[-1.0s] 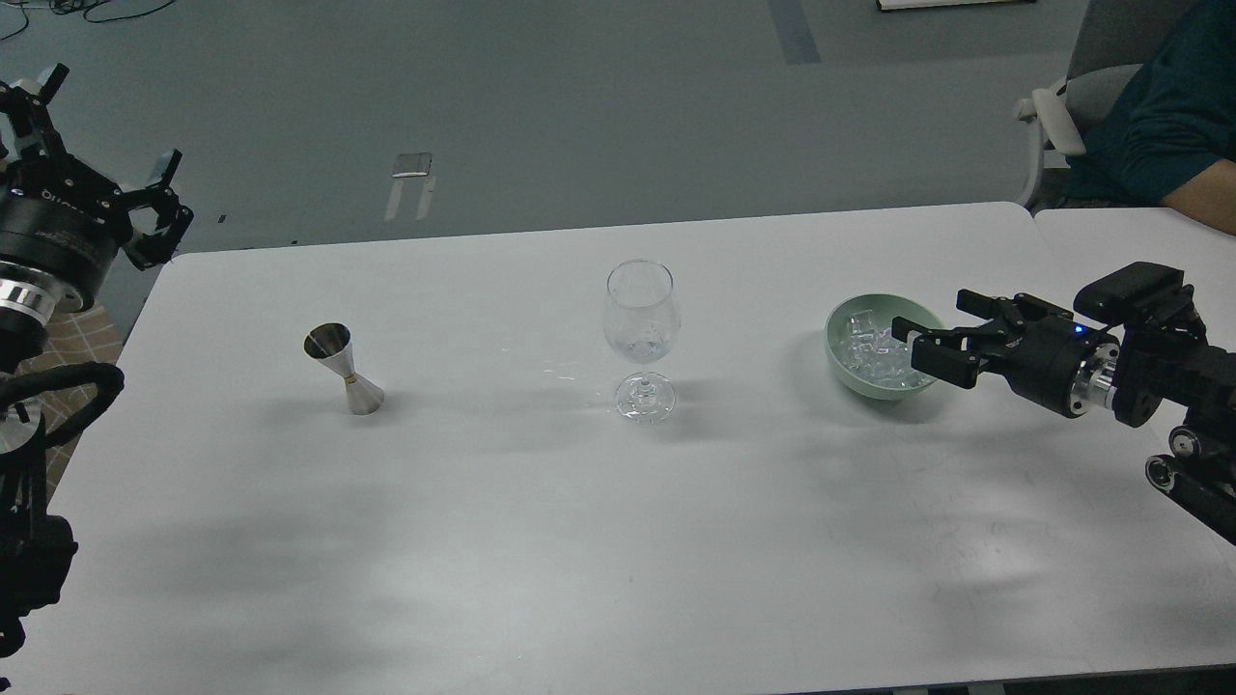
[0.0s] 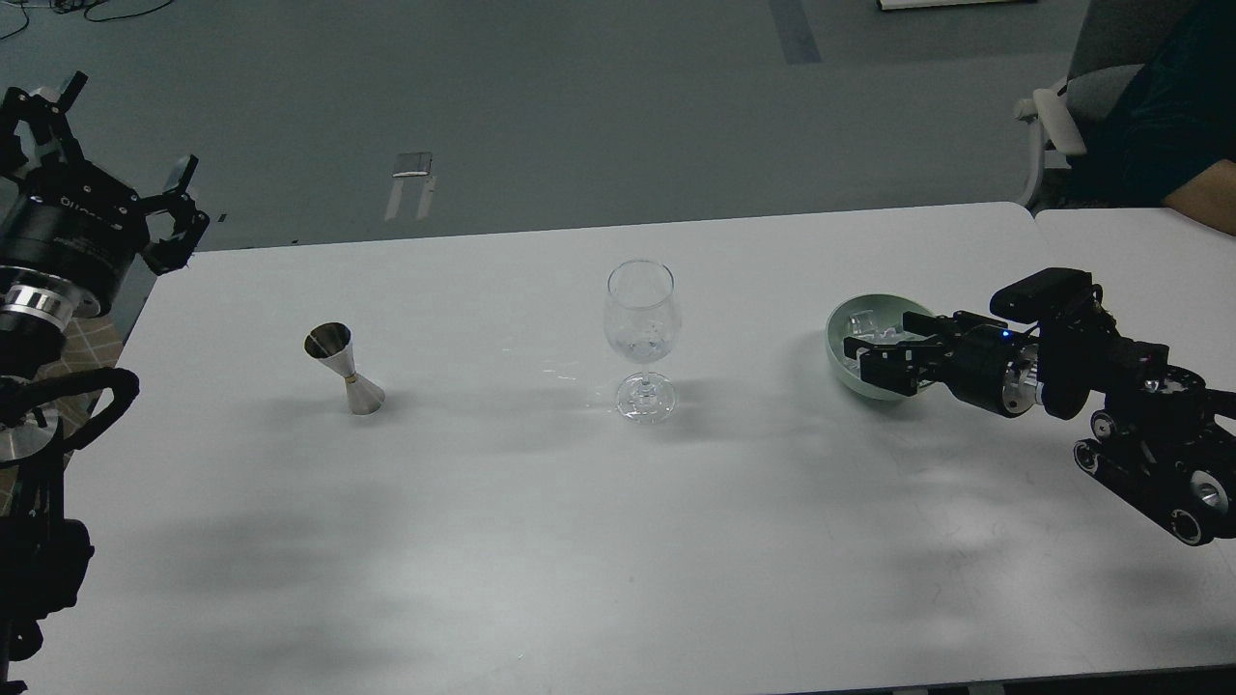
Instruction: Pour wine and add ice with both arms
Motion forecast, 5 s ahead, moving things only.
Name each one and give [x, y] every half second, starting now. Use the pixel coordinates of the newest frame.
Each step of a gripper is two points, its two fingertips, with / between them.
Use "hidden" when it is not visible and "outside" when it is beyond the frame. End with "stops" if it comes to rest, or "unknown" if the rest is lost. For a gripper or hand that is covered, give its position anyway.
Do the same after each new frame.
clear ice cube: [873, 336] [873, 336] [873, 336] [873, 336] [873, 336] [872, 285] [761, 226] [625, 239] [622, 255] [631, 264] [639, 291]
robot's right gripper: [849, 350]/[896, 330] [852, 349]/[894, 332] [866, 349]/[906, 333] [868, 344]/[902, 331] [873, 338]/[883, 334] [872, 319]/[872, 319] [770, 182]/[770, 182] [610, 238]/[610, 238] [621, 255]/[621, 255] [630, 266]/[630, 266] [632, 281]/[648, 257]

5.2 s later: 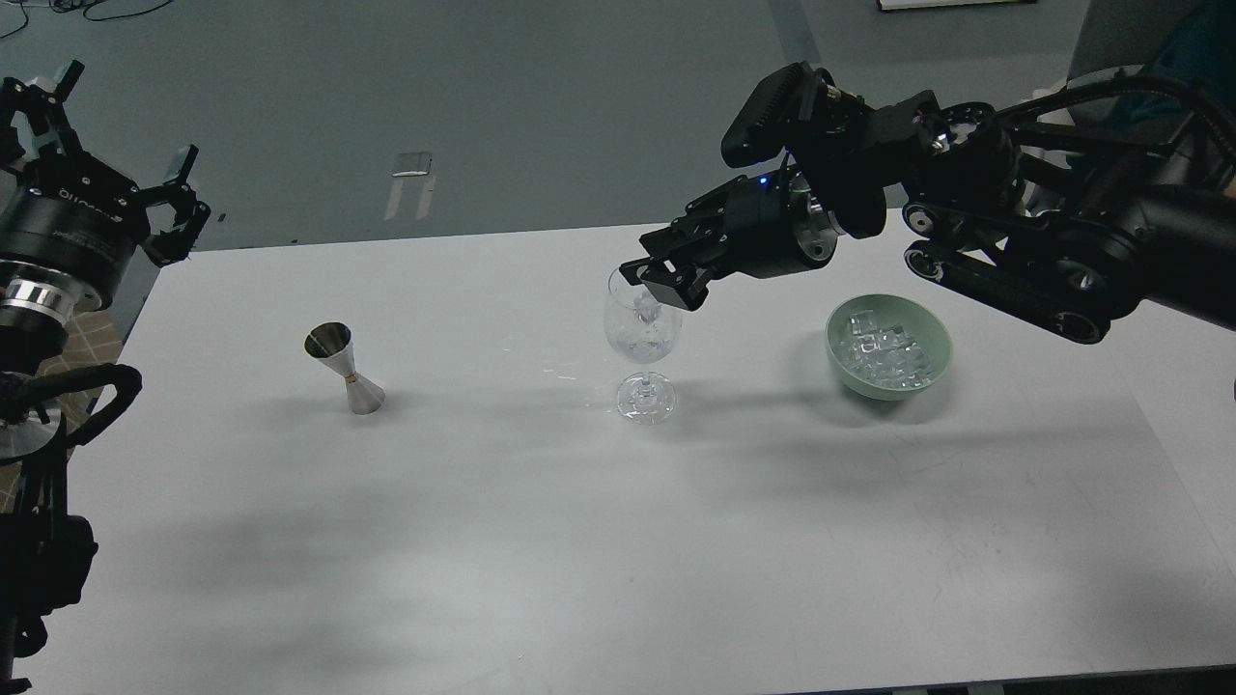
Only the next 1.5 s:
clear ice cube: [643, 305] [643, 340] stops
robot's left gripper: [70, 66]/[178, 143] [66, 66]/[175, 143] [116, 35]/[219, 116] [272, 59]/[341, 139]
robot's right gripper: [629, 285]/[652, 252] [610, 254]/[659, 197] outside outside/[793, 7]

